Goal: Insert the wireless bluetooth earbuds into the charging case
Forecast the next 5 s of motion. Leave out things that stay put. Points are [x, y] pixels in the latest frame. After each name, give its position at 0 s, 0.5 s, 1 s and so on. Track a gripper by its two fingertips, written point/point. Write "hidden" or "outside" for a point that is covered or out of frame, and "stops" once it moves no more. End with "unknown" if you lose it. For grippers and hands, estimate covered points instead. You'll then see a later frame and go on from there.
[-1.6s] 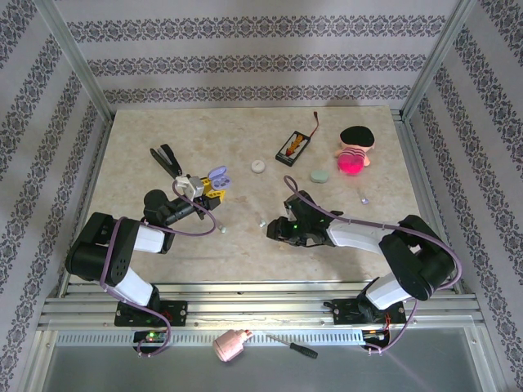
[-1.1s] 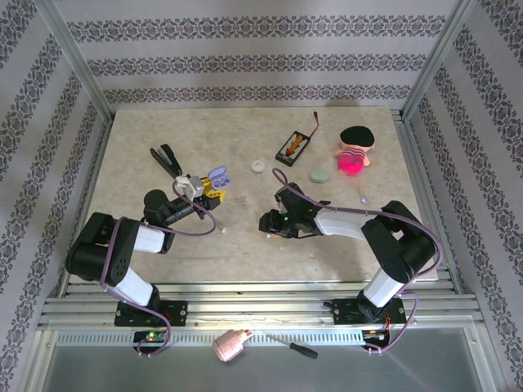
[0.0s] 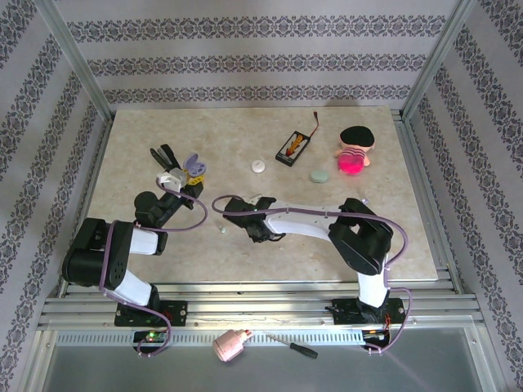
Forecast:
purple charging case: [195, 166] [191, 165] [190, 164] [190, 165] [190, 165] [194, 167] [201, 170] [215, 176] [228, 182] [233, 182] [235, 182]
purple earbud: hidden hidden hidden hidden hidden hidden [273, 215] [272, 200] [257, 191] [236, 187] [234, 188]
robot's left gripper: [196, 169]/[203, 174] [191, 168]/[199, 172] [191, 169]/[198, 173] [191, 169]/[198, 173] [191, 169]/[198, 173] [195, 171]/[202, 175] [203, 175]/[210, 181] [215, 179]/[221, 186] [231, 184]/[235, 192] [236, 185]/[240, 193] [236, 184]/[240, 192]
robot's right gripper: [260, 229]/[269, 225] [258, 229]/[265, 225] [259, 231]/[264, 228] [260, 231]/[264, 228] [264, 229]/[268, 227] [269, 216]/[274, 216] [268, 203]/[270, 206] [274, 189]/[275, 192] [253, 181]/[254, 184] [234, 178]/[235, 180] [232, 182]/[234, 183]

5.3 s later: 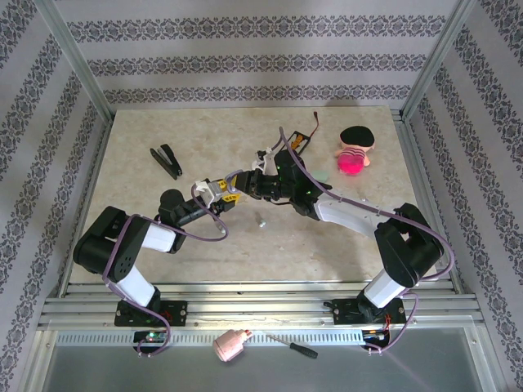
robot's right gripper: [231, 182]/[233, 183] [231, 181]/[234, 182] [229, 180]/[234, 181] [235, 180]/[245, 182] [293, 173]/[307, 177] [355, 189]/[368, 198] [364, 188]/[373, 195] [363, 195]/[371, 200] [363, 197]/[366, 200] [307, 201]/[311, 203] [280, 208]/[286, 211]

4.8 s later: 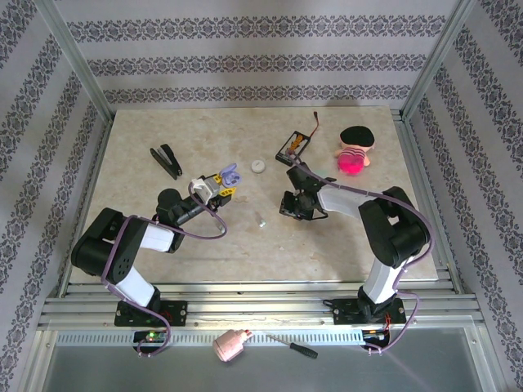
robot's right gripper: [281, 210]/[285, 212] [282, 208]/[290, 212] [290, 213]/[296, 215] [295, 216]/[301, 218] [284, 203]/[293, 205] [282, 213]/[292, 214] [285, 219]/[295, 220] [285, 214]/[295, 215] [284, 216]/[292, 217] [286, 219]/[291, 220] [286, 220]/[290, 221]

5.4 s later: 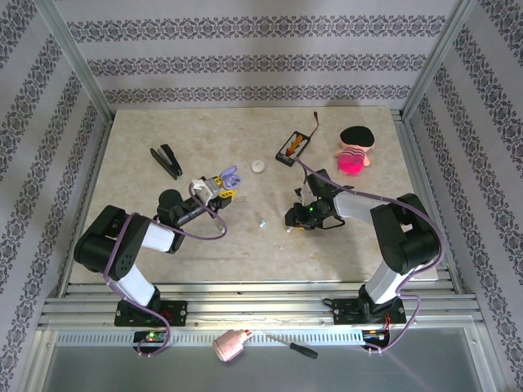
purple earbud: [288, 229] [288, 230] [288, 231] [287, 233] [286, 235] [285, 237] [283, 239] [281, 232] [279, 218] hidden hidden
robot's right gripper: [284, 222]/[290, 223] [283, 221]/[288, 222] [283, 222]/[287, 224] [283, 225]/[288, 226] [281, 226]/[285, 227] [280, 229]/[285, 230] [279, 233]/[283, 234] [279, 235]/[282, 236] [276, 210]/[279, 210] [250, 176]/[253, 174] [241, 183]/[244, 181]

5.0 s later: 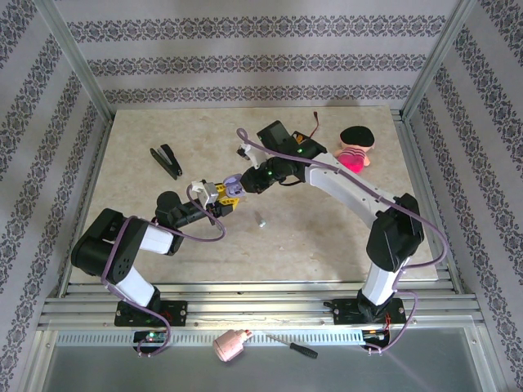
purple charging case: [234, 186] [234, 186] [234, 187] [235, 187] [234, 187] [233, 188] [232, 189] [234, 183] [237, 175] stops
robot's left gripper: [235, 190]/[239, 197] [235, 190]/[239, 197] [235, 190]/[239, 198] [235, 190]/[239, 198] [235, 190]/[239, 198] [233, 190]/[237, 197] [231, 189]/[235, 196] [232, 185]/[236, 192] [238, 175]/[242, 182] stops
robot's right gripper: [241, 183]/[244, 181] [239, 183]/[242, 181] [237, 184]/[240, 182] [237, 186]/[241, 183] [236, 192]/[245, 182] [227, 171]/[245, 162] [226, 174]/[245, 168] [243, 176]/[258, 178] [237, 175]/[241, 183] stops

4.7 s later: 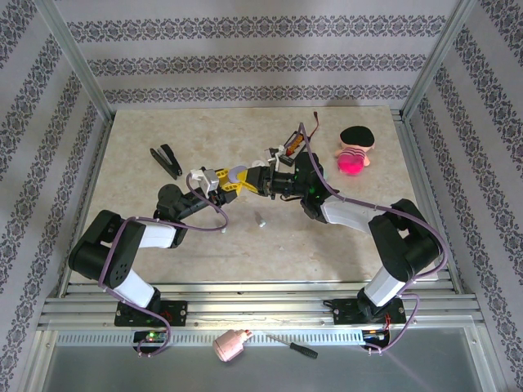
purple charging case: [238, 174] [240, 175] [260, 172] [312, 183] hidden [357, 205] [357, 205] [357, 205] [357, 205] [357, 205] hidden
mint green charging case: [319, 176] [319, 176] hidden [319, 176] [319, 176] [319, 176] hidden hidden [315, 175] [308, 178] [286, 196]
robot's left gripper: [238, 175]/[242, 183] [237, 173]/[244, 186] [232, 179]/[245, 201] [235, 181]/[247, 207] [238, 183]/[250, 210] [236, 182]/[249, 207] [233, 180]/[248, 204] [232, 181]/[247, 204] [231, 182]/[246, 205] [230, 182]/[246, 204] [225, 180]/[243, 200]
robot's right gripper: [239, 177]/[239, 179] [242, 177]/[243, 179] [259, 173]/[260, 175] [307, 182]/[309, 184] [347, 195]/[350, 198] [351, 195]/[365, 206] [319, 173]/[341, 181] [304, 168]/[323, 176] [305, 164]/[318, 169] [303, 167]/[311, 169] [270, 192]/[278, 190]

